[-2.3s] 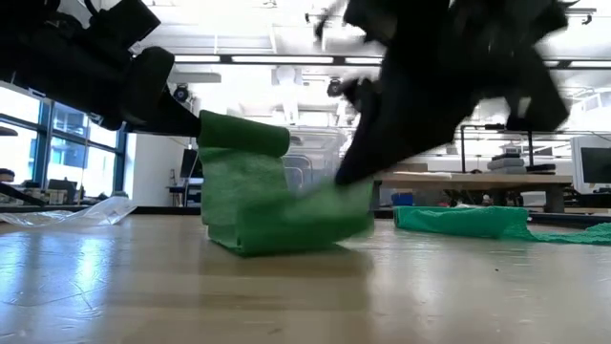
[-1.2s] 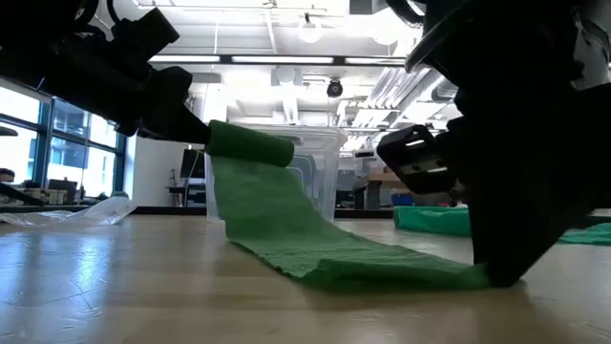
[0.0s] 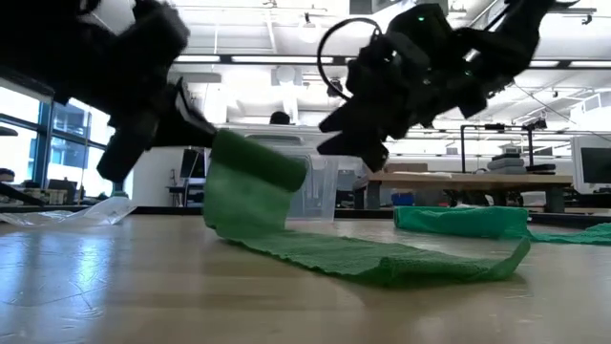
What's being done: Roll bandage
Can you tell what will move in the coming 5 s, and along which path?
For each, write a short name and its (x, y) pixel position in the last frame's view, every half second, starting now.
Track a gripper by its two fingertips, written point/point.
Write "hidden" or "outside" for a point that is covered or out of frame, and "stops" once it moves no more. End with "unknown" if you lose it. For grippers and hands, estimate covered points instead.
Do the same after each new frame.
green bandage: (304, 218) (302, 210) (302, 206) (302, 208) (301, 214) (300, 204) (304, 197) (307, 189) (310, 182) (313, 177) (310, 164)
robot's left gripper: (225, 142)/(225, 142) (235, 118)/(235, 118) (239, 116)/(239, 116) (238, 117)/(239, 120) (215, 138)/(219, 139) (228, 117)/(228, 118) (235, 95)/(235, 95) (243, 74)/(243, 74) (248, 61)/(249, 62) (256, 74)/(258, 74) (247, 42)/(248, 37)
robot's right gripper: (321, 129)/(319, 149) (317, 113)/(308, 144) (292, 118)/(274, 151) (278, 152)/(275, 155) (265, 153)/(262, 152) (276, 136)/(268, 136) (361, 125)/(342, 136) (359, 78)/(344, 112) (341, 51)/(326, 89) (327, 70)/(326, 71) (331, 43)/(330, 44)

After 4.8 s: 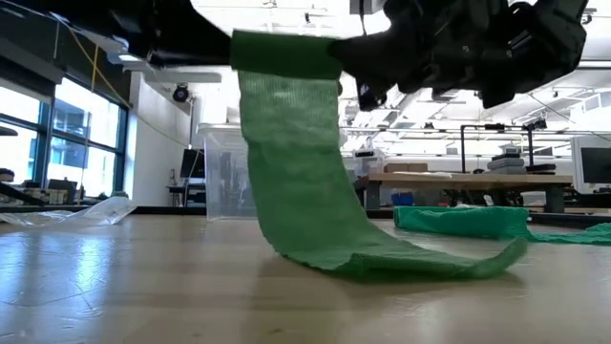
green bandage: (314, 174) (307, 158) (303, 153) (293, 151) (284, 164) (282, 162) (303, 99) (328, 87) (336, 76) (336, 68) (342, 81)
robot's left gripper: (246, 59)/(248, 55) (255, 46)/(256, 40) (254, 28)/(254, 28) (252, 37)/(252, 37) (251, 58)/(251, 58) (238, 105)/(238, 105) (255, 130)/(255, 129) (271, 149)/(271, 149) (270, 55)/(270, 54) (254, 11)/(254, 10) outside
robot's right gripper: (331, 50)/(330, 51) (329, 47)/(328, 48) (356, 37)/(344, 50) (456, 91)/(419, 104) (394, 270)/(374, 262) (380, 126)/(380, 126) outside outside (375, 65)/(375, 65) (408, 150)/(408, 150) (432, 194)/(407, 191)

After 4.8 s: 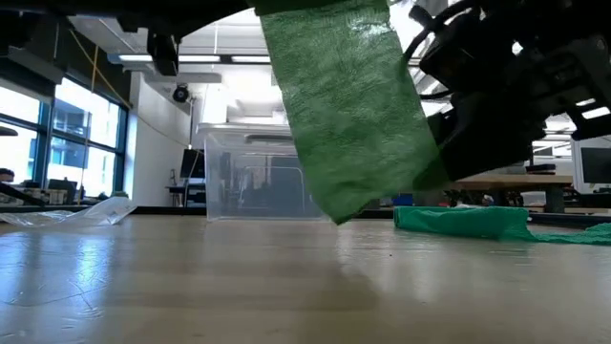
green bandage: (346, 82) (337, 78) (328, 74) (327, 75) (328, 77) (326, 77) (340, 87) (343, 86) (313, 61) (303, 61) (300, 69)
robot's left gripper: outside outside outside outside outside outside outside (273, 12)/(273, 11) (264, 90)/(264, 89) (234, 111)/(234, 111) (237, 75)/(237, 75)
robot's right gripper: (414, 185)/(406, 186) (511, 224)/(462, 201) (427, 194)/(407, 163) (423, 181)/(405, 150) (426, 178)/(402, 120) (378, 160)/(358, 107) (354, 157)/(338, 104) (360, 128)/(359, 124) outside (292, 33)/(292, 33) (293, 107)/(293, 107)

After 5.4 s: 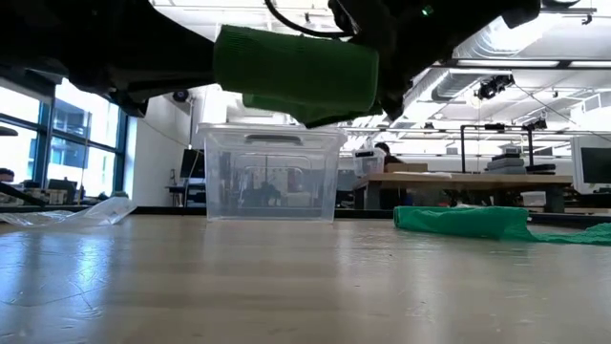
green bandage: (298, 75) (305, 51) (312, 27) (320, 4) hidden hidden hidden hidden hidden hidden hidden
robot's left gripper: (231, 60)/(231, 60) (235, 27)/(235, 27) (236, 9)/(236, 9) outside outside outside outside outside outside outside outside
robot's right gripper: (301, 120)/(306, 124) (347, 86)/(349, 94) (329, 87)/(331, 97) (313, 50)/(304, 59) outside/(292, 25) (368, 60)/(348, 78) outside outside outside outside outside

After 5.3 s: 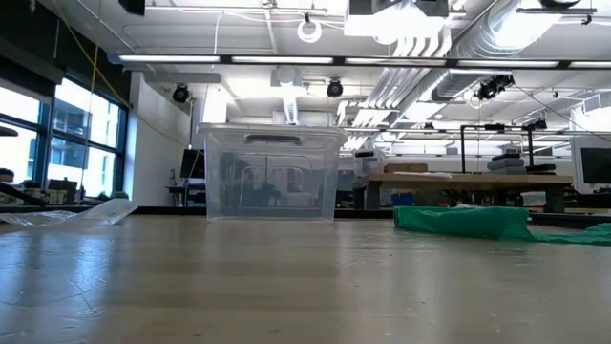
green bandage: hidden (292, 152) (293, 186) (294, 215) (295, 218) (292, 214) (289, 207) (293, 205) (300, 207) (272, 230) (276, 230)
robot's left gripper: outside (241, 114)/(241, 114) (225, 226)/(225, 226) (224, 239)/(224, 239) (227, 241)/(227, 241) (227, 225)/(227, 225) (217, 233)/(217, 233) (218, 211)/(218, 211) (222, 213)/(222, 213) (192, 249)/(192, 249) (200, 238)/(194, 247)
robot's right gripper: outside (314, 52)/(314, 52) (290, 165)/(292, 181) (458, 227)/(398, 228) (303, 255)/(294, 239) (314, 261)/(313, 261) (272, 144)/(272, 144) (291, 175)/(291, 175) (336, 163)/(334, 164) (359, 139)/(350, 159) (299, 186)/(301, 210)

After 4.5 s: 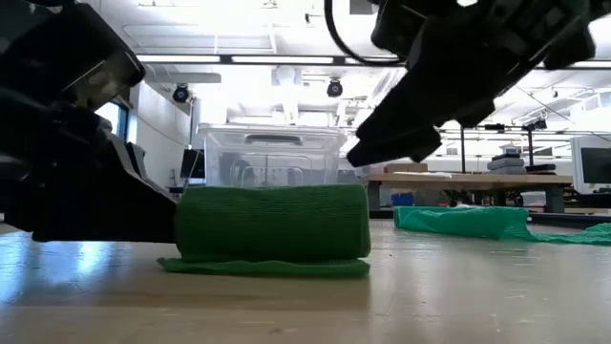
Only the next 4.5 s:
green bandage: (272, 230) (276, 230) (283, 229) (281, 229) (270, 232) (259, 234) (248, 237) (248, 235) (251, 234) (247, 237)
robot's left gripper: (192, 249)/(192, 249) (200, 238)/(194, 247) (176, 207)/(146, 214) (217, 172)/(221, 143) (249, 216)/(243, 201) (246, 172)/(216, 175) (217, 188)/(147, 201) (282, 143)/(263, 118) (280, 148)/(263, 139) (119, 151)/(126, 153)
robot's right gripper: (359, 139)/(350, 159) (299, 186)/(301, 210) (312, 243)/(308, 244) (310, 232)/(306, 218) (322, 138)/(305, 148) (338, 121)/(322, 134) (357, 156)/(343, 160) (403, 125)/(390, 125) (417, 109)/(407, 105) (446, 128)/(439, 118)

